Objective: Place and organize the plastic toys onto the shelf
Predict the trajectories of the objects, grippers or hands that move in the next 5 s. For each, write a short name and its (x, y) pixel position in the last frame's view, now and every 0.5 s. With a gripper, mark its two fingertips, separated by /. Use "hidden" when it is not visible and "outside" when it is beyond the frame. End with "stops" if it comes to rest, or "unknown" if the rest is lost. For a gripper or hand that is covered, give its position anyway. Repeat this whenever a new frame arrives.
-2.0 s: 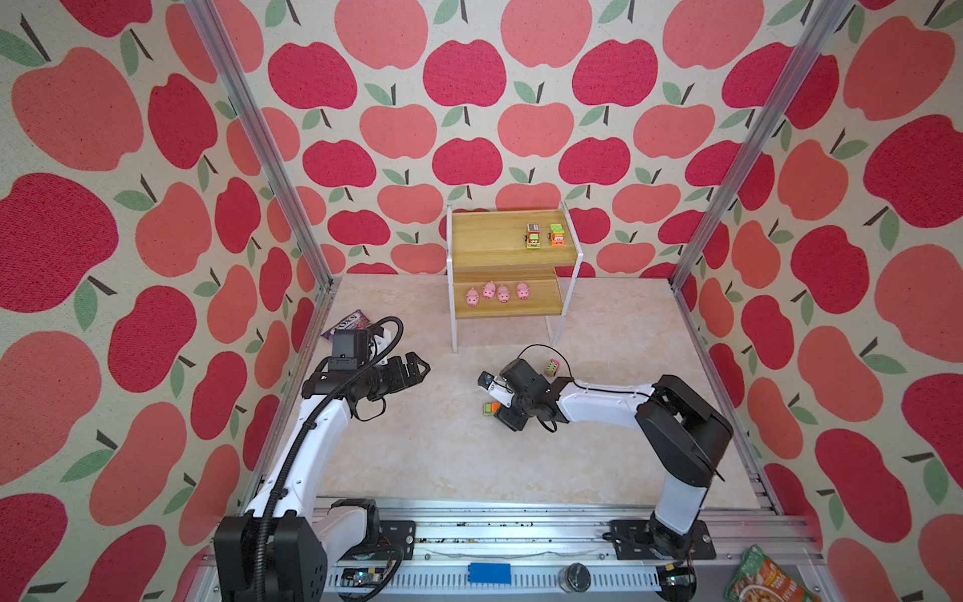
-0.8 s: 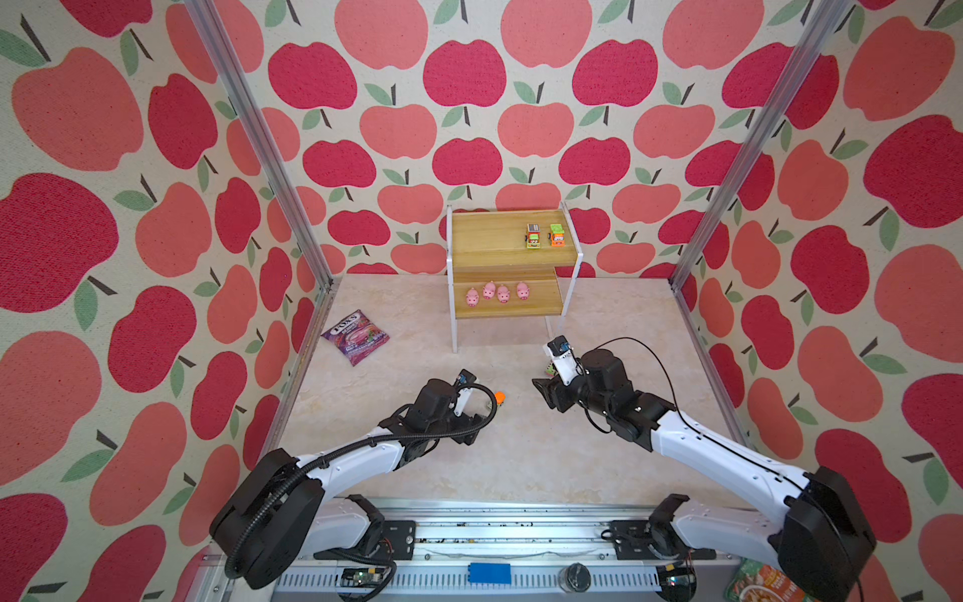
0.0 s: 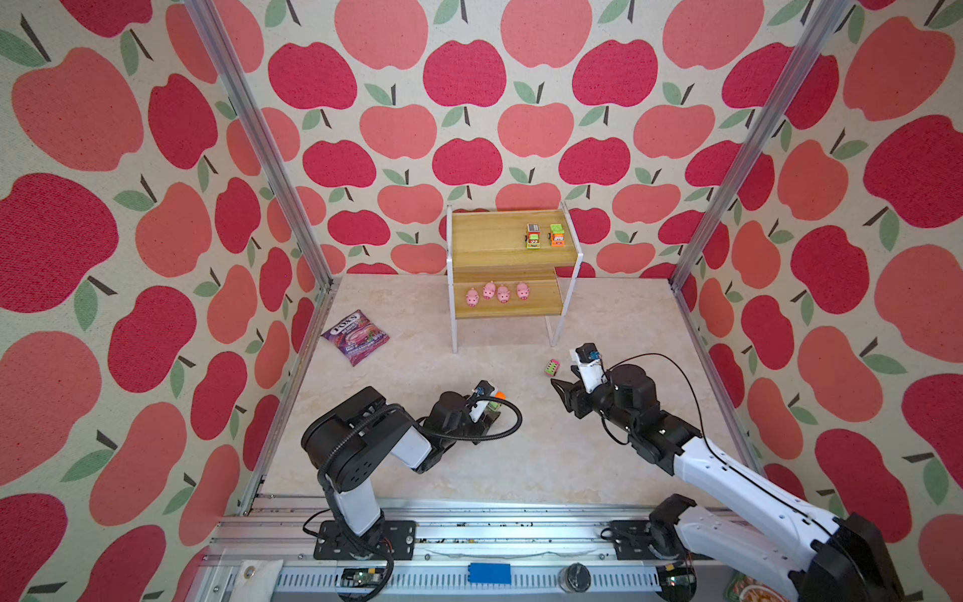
orange and green toy truck: (497, 402) (496, 402) (495, 401) (497, 388) (505, 347) (513, 289) hidden hidden hidden hidden hidden
left gripper: (486, 405)/(501, 414) (487, 402)/(501, 410) (487, 400)/(501, 407) (490, 388)/(503, 394) (497, 348)/(512, 354) (504, 290)/(520, 296) (498, 236)/(515, 239) (503, 235)/(518, 238) (509, 233)/(525, 236) (509, 235)/(525, 238) (494, 243)/(523, 248)
right gripper: (551, 381)/(570, 369) (553, 380)/(573, 368) (554, 379)/(575, 367) (560, 379)/(581, 367) (570, 379)/(592, 370) (578, 378)/(599, 373) (576, 379)/(597, 373) (570, 381)/(591, 370) (567, 373)/(588, 363) stops

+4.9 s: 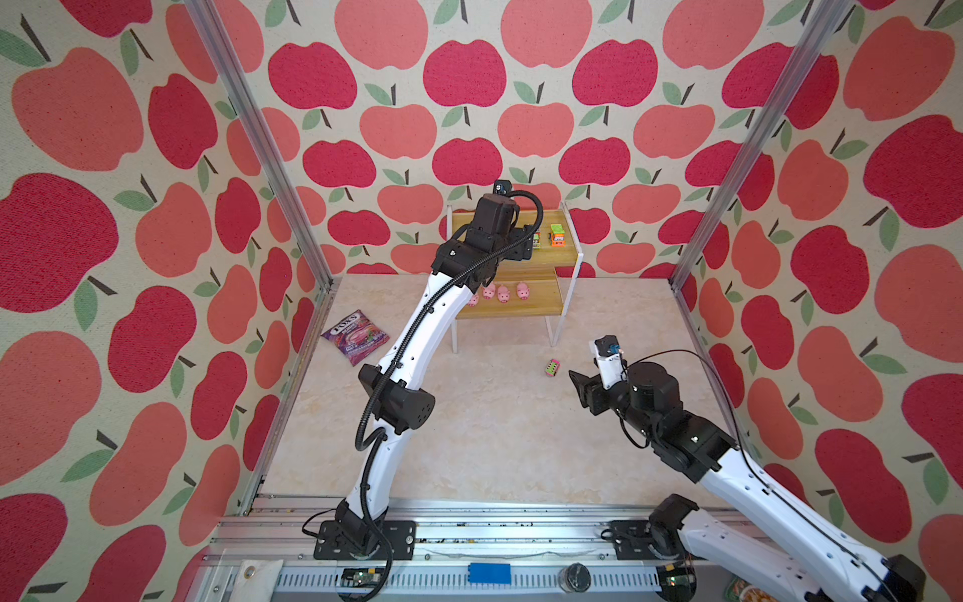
pink and green toy truck: (552, 367) (552, 367) (552, 367) hidden hidden hidden hidden hidden (502, 424) (510, 416) (515, 413)
left gripper: (503, 227)/(533, 233) (470, 286)/(495, 290) (438, 345)/(457, 348) (437, 373)/(455, 379) (436, 375)/(454, 381) (432, 372)/(451, 378) (426, 368)/(444, 374) (423, 364)/(439, 370) (424, 365)/(441, 371) (428, 367)/(444, 373) (433, 371)/(450, 377)
right gripper: (569, 372)/(591, 361) (563, 372)/(582, 364) (557, 373)/(572, 367) (544, 369)/(557, 363) (537, 367)/(551, 364) (530, 371)/(543, 368) (508, 398)/(519, 391) (491, 432)/(502, 421) (497, 432)/(507, 420) (507, 422)/(518, 412) (515, 420)/(528, 410)

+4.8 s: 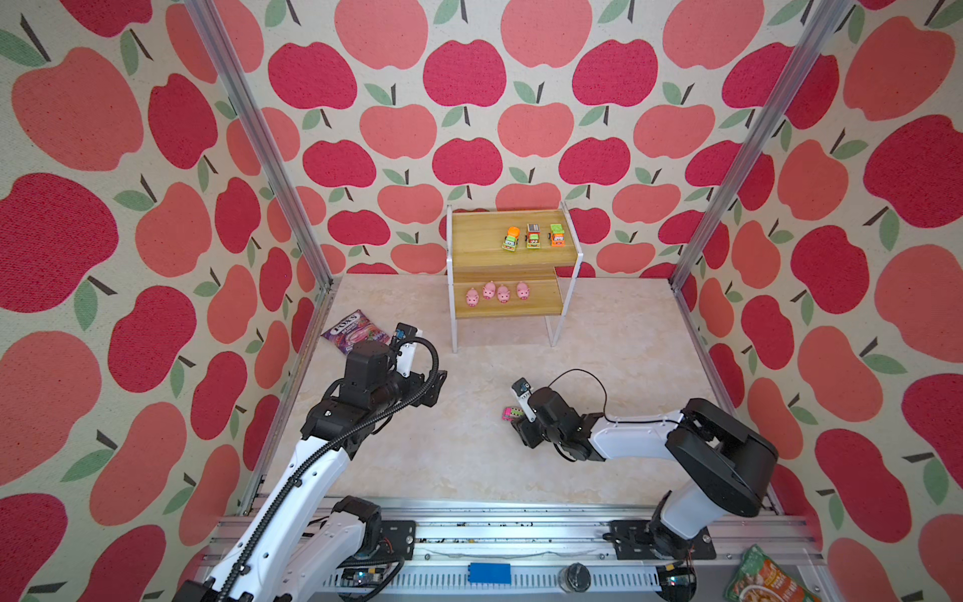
left gripper: (430, 369)/(447, 375) (438, 374)/(454, 380) (465, 391)/(481, 398) (497, 410)/(514, 418) (513, 414)/(531, 422) (513, 410)/(531, 417) (514, 407)/(530, 414) (515, 406)/(530, 412) (516, 405)/(529, 411) (515, 394)/(529, 400) (519, 354)/(533, 360)
right gripper: (512, 421)/(524, 411) (520, 418)/(534, 410) (535, 412)/(550, 406) (558, 404)/(578, 399) (567, 398)/(594, 391) (571, 395)/(598, 388) (571, 394)/(597, 385) (567, 392)/(593, 383) (569, 390)/(594, 382) (576, 386)/(601, 379) (591, 373)/(616, 373)

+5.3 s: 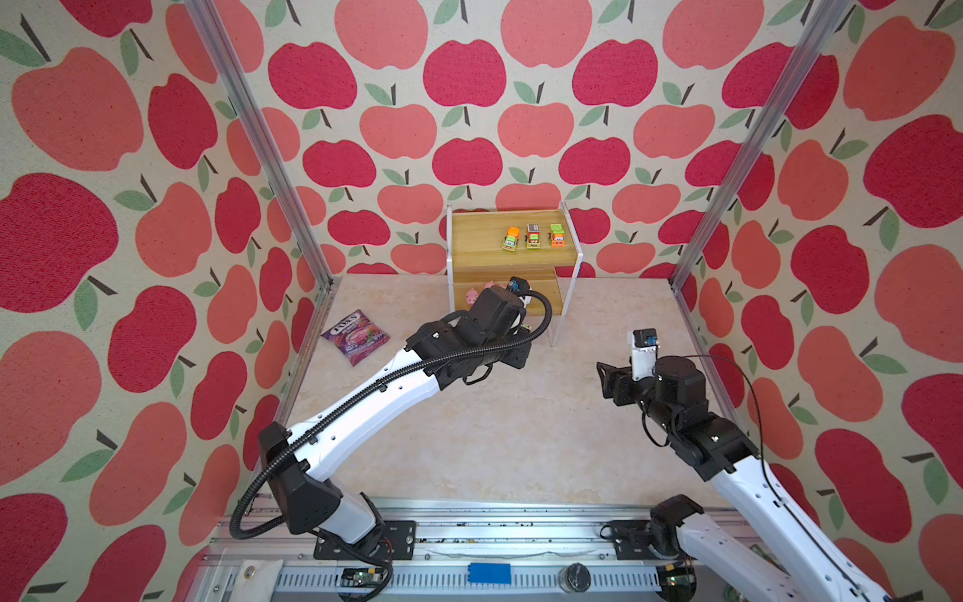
left gripper: (516, 328)/(531, 334) (489, 276)/(506, 280) (476, 241)/(492, 244) (475, 238)/(492, 242) (473, 235)/(492, 240) (470, 230)/(494, 234) (466, 223)/(495, 227) (426, 221)/(453, 221) (382, 302)/(404, 301) (368, 357)/(387, 359) (366, 365)/(384, 368)
right gripper: (596, 364)/(621, 366) (588, 363)/(615, 358) (578, 361)/(606, 351) (574, 361)/(603, 349) (571, 361)/(600, 348) (568, 360)/(597, 347) (566, 359)/(595, 345) (570, 336)/(602, 327) (592, 342)/(620, 342) (606, 356)/(629, 359) (608, 361)/(630, 364)

